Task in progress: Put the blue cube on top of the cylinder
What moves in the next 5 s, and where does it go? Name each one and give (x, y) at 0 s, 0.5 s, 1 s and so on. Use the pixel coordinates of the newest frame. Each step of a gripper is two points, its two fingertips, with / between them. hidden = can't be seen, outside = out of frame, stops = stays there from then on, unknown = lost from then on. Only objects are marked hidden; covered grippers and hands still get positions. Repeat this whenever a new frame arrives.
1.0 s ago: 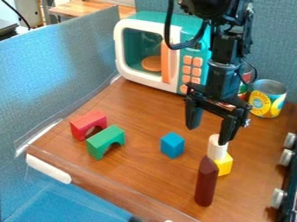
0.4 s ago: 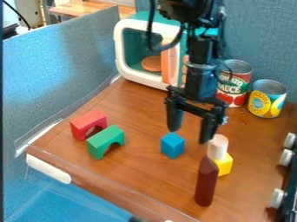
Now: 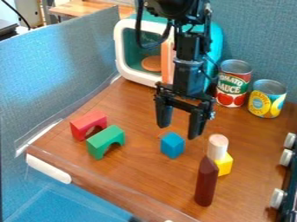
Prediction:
blue cube: (172, 145) (172, 145) (172, 145) (169, 140) (166, 135) (175, 124) (191, 111) (204, 122) (212, 129) (214, 129) (215, 130)
black robot gripper: (162, 126)/(192, 137) (158, 129)/(186, 142) (153, 133)/(179, 146) (153, 134)/(176, 146) (152, 136)/(172, 145) (161, 129)/(181, 138) (177, 116)/(199, 127) (189, 126)/(210, 138) (197, 132)/(218, 145) (198, 133)/(220, 145) (200, 134)/(221, 146)

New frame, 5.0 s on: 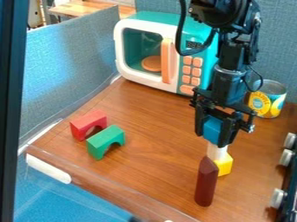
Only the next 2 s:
blue cube: (215, 130) (216, 132) (219, 134) stops
black robot gripper: (200, 134)/(221, 146) (201, 136)/(223, 147) (200, 137)/(228, 151) (194, 123)/(225, 137) (189, 114)/(223, 128)

